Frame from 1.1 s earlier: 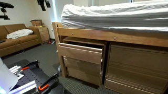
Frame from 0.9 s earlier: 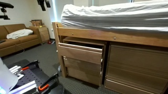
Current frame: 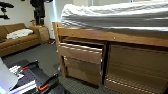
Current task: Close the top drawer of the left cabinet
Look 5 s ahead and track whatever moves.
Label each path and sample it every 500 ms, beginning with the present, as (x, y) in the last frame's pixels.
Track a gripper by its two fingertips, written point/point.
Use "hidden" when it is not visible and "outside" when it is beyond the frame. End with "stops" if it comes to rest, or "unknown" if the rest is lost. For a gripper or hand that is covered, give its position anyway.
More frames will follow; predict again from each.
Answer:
gripper: (43, 24)/(39, 25) (42, 36)/(38, 36) (41, 45)/(40, 43) (39, 51)/(41, 48) (45, 51)/(48, 48) (52, 56)/(57, 52) (52, 57)/(57, 52) (59, 52)/(63, 48) (61, 55)/(65, 50) (62, 56)/(66, 51) (65, 61)/(69, 55)

